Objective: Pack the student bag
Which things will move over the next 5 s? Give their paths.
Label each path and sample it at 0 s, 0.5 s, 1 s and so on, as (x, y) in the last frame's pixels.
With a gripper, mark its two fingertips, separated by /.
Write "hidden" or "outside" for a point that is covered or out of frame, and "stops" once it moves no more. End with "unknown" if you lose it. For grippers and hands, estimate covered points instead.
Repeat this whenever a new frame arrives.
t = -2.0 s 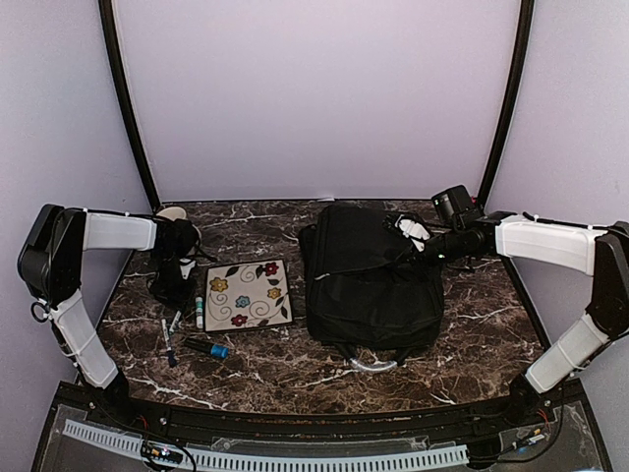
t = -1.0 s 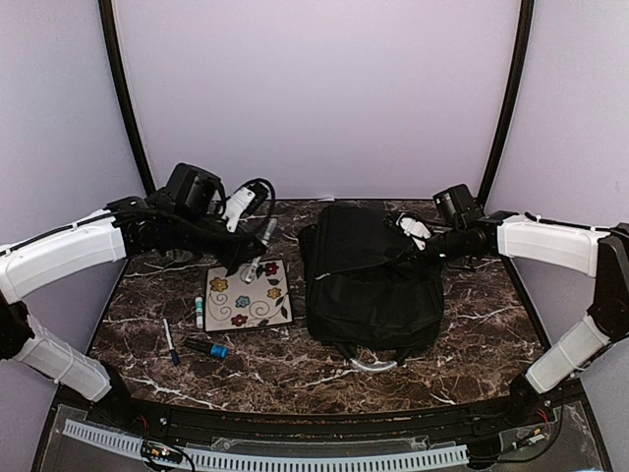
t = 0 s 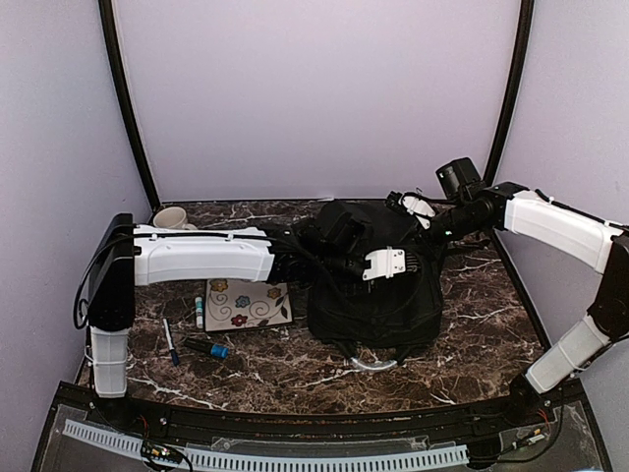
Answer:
robot's left gripper: (386, 273)/(386, 278) (389, 270)/(388, 274) (389, 261)/(388, 265) (393, 244)/(391, 254) (387, 237)/(387, 255) (381, 245)/(381, 264) (378, 241)/(383, 265) (281, 252)/(300, 270) (189, 272)/(210, 270) (171, 305)/(188, 298) (162, 336)/(176, 329)
robot's right gripper: (400, 247)/(400, 247) (399, 247)/(400, 247) (398, 247)/(398, 247) (399, 244)/(399, 243) (397, 242)/(397, 242) (398, 243)/(399, 242) (399, 253)/(400, 253) (396, 267)/(396, 267) stops

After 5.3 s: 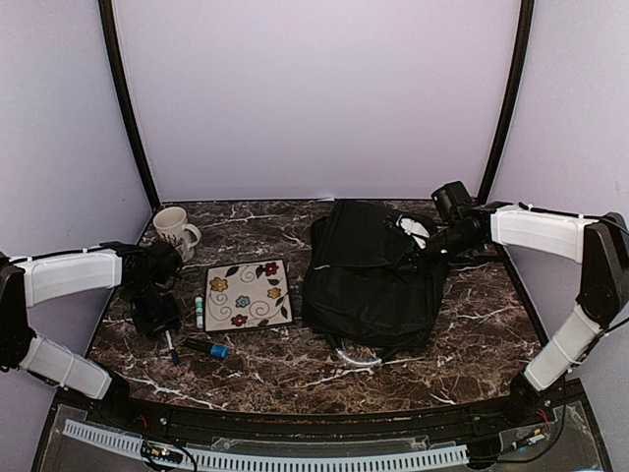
white pen with dark blue cap: (170, 342) (170, 342) (168, 330) (176, 295) (254, 254) (353, 263) hidden hidden (391, 271) hidden hidden
robot's left gripper: (163, 339)/(176, 333) (166, 340)/(175, 335) (167, 341)/(172, 338) (165, 282)/(168, 280) (263, 246)/(267, 246) (366, 263)/(368, 267) (393, 284)/(393, 288) (398, 276)/(397, 280) (393, 254)/(392, 258) (398, 248)/(396, 256) (399, 248)/(397, 263)
robot's right gripper: (396, 269)/(396, 269) (396, 270)/(396, 269) (395, 272)/(395, 272) (395, 272)/(395, 271) (398, 256)/(398, 255) (402, 245)/(402, 245) stops

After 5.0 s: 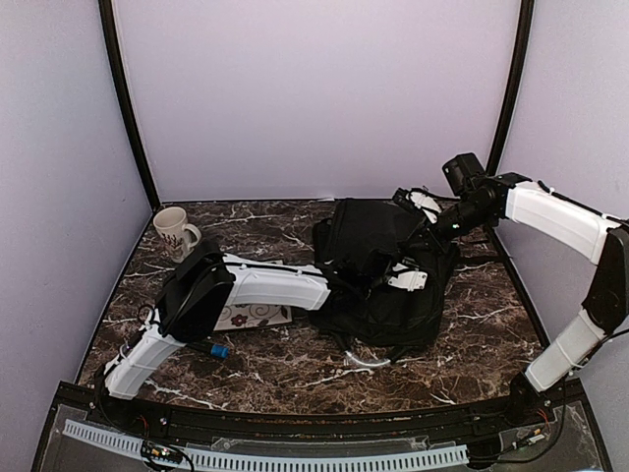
white and green glue stick: hidden (200, 313) (200, 313) (200, 313) (200, 313) (199, 313) (195, 315) (191, 316) (188, 317) stops
robot's left gripper: (399, 246)/(396, 260) (409, 263)/(406, 281) (343, 236)/(357, 270) (242, 230)/(282, 250) (173, 256)/(211, 250) (178, 300)/(198, 292) (185, 309)/(200, 304) (181, 311)/(196, 308) (180, 317)/(195, 313) stops
robot's right gripper: (405, 247)/(406, 247) (403, 254)/(403, 253) (402, 266)/(403, 266) (401, 271)/(401, 270) stops

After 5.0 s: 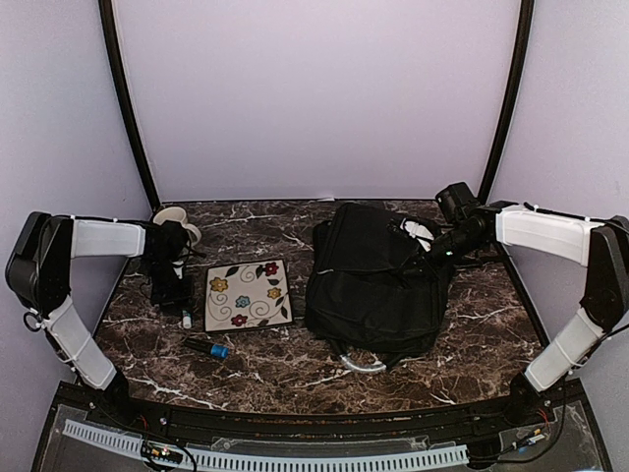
white and green glue stick: (186, 315) (194, 289) (305, 256) (359, 270) (397, 272) (404, 260) hidden hidden hidden hidden hidden
robot's left gripper: (182, 314)/(192, 313) (190, 290)/(197, 289) (298, 253)/(304, 257) (381, 281)/(382, 290) (391, 265)/(391, 273) (400, 248)/(399, 255) (399, 243)/(397, 260) (393, 253)/(391, 272) (378, 256)/(384, 280) (283, 296)/(301, 308) (198, 322)/(221, 314)
robot's right gripper: (401, 273)/(401, 273) (401, 271)/(401, 271) (404, 256)/(404, 256) (406, 248)/(406, 247) (405, 249)/(405, 248) (405, 247)/(405, 247) (404, 244)/(405, 243) (402, 248)/(403, 248) (402, 260)/(403, 259) (401, 269)/(401, 268) (400, 270)/(401, 270)

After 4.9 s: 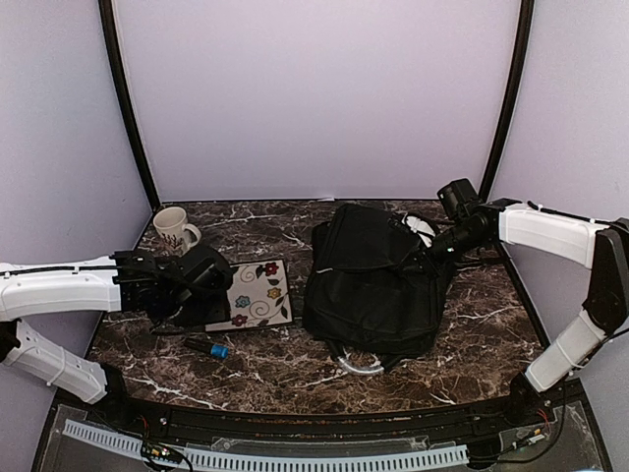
black highlighter with blue cap: (205, 347) (205, 347) (205, 347) (204, 348) (204, 348) (204, 348) (204, 348) (202, 349) (196, 344) (191, 333) (187, 327)
robot's left gripper: (207, 311)/(230, 307) (193, 336)/(215, 323) (196, 350)/(215, 337) (195, 352)/(209, 342) (182, 346)/(198, 335) (197, 345)/(210, 335) (198, 347)/(213, 337) (195, 354)/(210, 343) (193, 347)/(203, 342) (180, 327)/(200, 325) (182, 337)/(198, 334)

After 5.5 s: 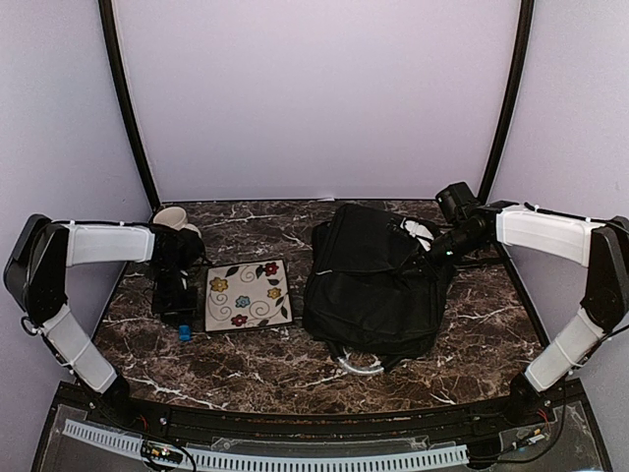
black highlighter with blue cap: (184, 323) (269, 270) hidden hidden hidden hidden hidden hidden hidden hidden hidden
robot's left gripper: (179, 327)/(191, 326) (255, 245)/(266, 248) (352, 255)/(357, 266) (391, 278)/(391, 291) (399, 252)/(399, 263) (396, 243)/(396, 260) (409, 246)/(411, 267) (339, 234)/(355, 253) (332, 263)/(354, 278) (304, 270)/(326, 274) (309, 284)/(329, 285)
robot's right gripper: (400, 273)/(401, 273) (401, 265)/(401, 264) (406, 251)/(406, 250) (406, 251)/(407, 250) (407, 249)/(407, 248) (406, 246)/(406, 246) (406, 248)/(407, 247) (408, 267)/(409, 266) (411, 271)/(417, 255) (414, 289)/(419, 265) (399, 270)/(408, 251)

